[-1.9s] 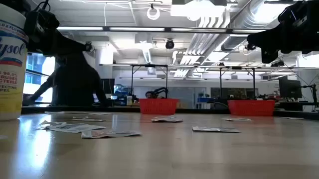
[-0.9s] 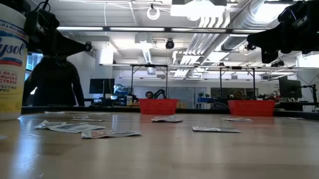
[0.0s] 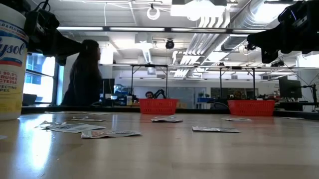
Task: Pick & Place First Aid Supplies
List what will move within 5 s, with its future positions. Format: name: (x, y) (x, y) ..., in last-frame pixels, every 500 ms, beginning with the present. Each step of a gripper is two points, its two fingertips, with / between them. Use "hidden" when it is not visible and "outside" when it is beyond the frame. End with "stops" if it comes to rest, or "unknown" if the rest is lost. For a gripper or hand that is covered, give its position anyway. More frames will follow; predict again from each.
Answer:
small white first aid packet: (99, 114) (99, 114) (99, 114) (99, 114) (99, 114) (99, 114) (99, 114) (99, 114) (101, 114) (116, 99) (143, 82)
robot's left gripper: (86, 51)/(86, 51) (86, 50)/(86, 50) (89, 49)/(89, 49) (102, 68)/(102, 68) (99, 88)/(104, 87) (93, 108)/(101, 106) (92, 108)/(100, 107) (93, 113)/(101, 113) (96, 115)/(97, 115) (108, 101)/(108, 101) (141, 74)/(141, 74)

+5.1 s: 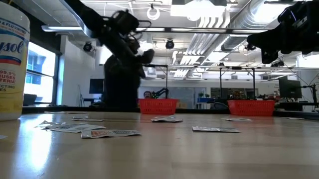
small white first aid packet: (149, 79) (161, 98) hidden hidden hidden hidden hidden hidden hidden hidden hidden
white first aid packet: (55, 112) (55, 112) (55, 112) (55, 112) (55, 112) (55, 112) (55, 112) (55, 112) (56, 112) (65, 109) (102, 90)
thin white packet: (77, 113) (77, 113) (77, 113) (77, 113) (77, 113) (77, 113) (77, 113) (77, 113) (78, 113) (80, 113) (86, 113)
robot's left gripper: (145, 78)/(145, 78) (158, 95)/(158, 95) (154, 97)/(154, 97) (152, 102)/(155, 101) (136, 80)/(142, 80) (90, 92)/(97, 92) (64, 99)/(73, 100) (56, 109)/(65, 111) (62, 112)/(63, 112) (73, 108)/(73, 108) (115, 79)/(115, 79)

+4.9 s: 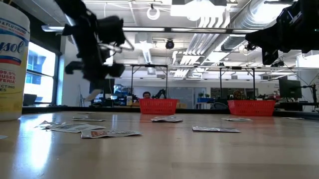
white first aid packet: (93, 95) (138, 70) (153, 88) hidden hidden hidden hidden hidden hidden hidden hidden
flat printed sachet: (237, 119) (237, 119) (237, 119) (237, 119) (237, 119) (237, 119) (237, 119) (237, 119) (236, 118) (230, 113) (225, 107)
robot's left gripper: (104, 88)/(104, 88) (145, 65)/(145, 65) (157, 81)/(157, 81) (155, 92)/(155, 92) (144, 91)/(147, 91) (125, 81)/(128, 81) (119, 73)/(120, 72) (111, 64)/(111, 62) (109, 67)/(110, 65) stops
robot's right gripper: (246, 37)/(245, 37) (243, 42)/(243, 42) (235, 41)/(235, 41) (230, 60)/(230, 60) (227, 58)/(227, 59) (230, 85)/(230, 85) (232, 103)/(237, 104) (235, 108)/(242, 108) (237, 117)/(245, 117) (237, 123)/(244, 123) (239, 121)/(240, 121)

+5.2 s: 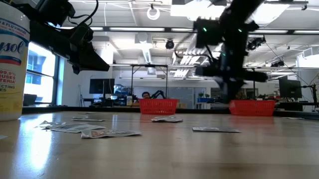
flat printed sachet: (222, 105) (172, 84) hidden hidden hidden hidden hidden hidden hidden hidden hidden
white printed sachet: (165, 117) (165, 117) (165, 117) (165, 117) (165, 117) (165, 117) (163, 115) (154, 106) (145, 97) (141, 90) (157, 92)
robot's right gripper: (224, 105)/(224, 105) (167, 77)/(167, 77) (159, 98)/(159, 98) (160, 95)/(165, 95) (161, 86)/(165, 85) (181, 110)/(184, 109) (174, 117)/(179, 116) (172, 122)/(177, 121) (168, 115)/(168, 115) (148, 78)/(148, 78) (165, 94)/(165, 94)

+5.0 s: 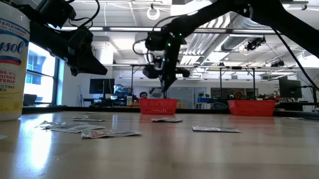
white printed sachet: (171, 120) (171, 120) (171, 120) (171, 120) (171, 120) (174, 120) (174, 119) (172, 119) (174, 113) (167, 94) hidden
robot's right gripper: (164, 92)/(164, 92) (163, 95)/(166, 95) (144, 79)/(147, 80) (174, 98)/(177, 97) (185, 118)/(190, 117) (182, 120)/(186, 120) (185, 134)/(190, 133) (184, 131)/(186, 131) (182, 120)/(182, 120) (175, 85)/(175, 85) (162, 89)/(162, 89)

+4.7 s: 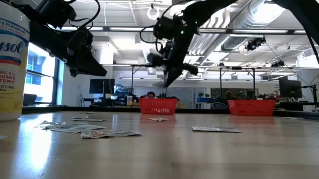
tiny white sachet: (159, 119) (159, 119) (159, 119) (159, 119) (159, 119) (159, 119) (158, 119) (160, 119) (168, 118) (175, 118) (175, 118)
robot's right gripper: (165, 87)/(165, 87) (164, 95)/(164, 95) (166, 97)/(168, 97) (158, 81)/(161, 82) (164, 86)/(164, 86) (159, 106)/(158, 106) (158, 121)/(157, 119) (162, 134)/(162, 132) (160, 124)/(160, 124) (167, 94)/(167, 94) (175, 110)/(175, 108)

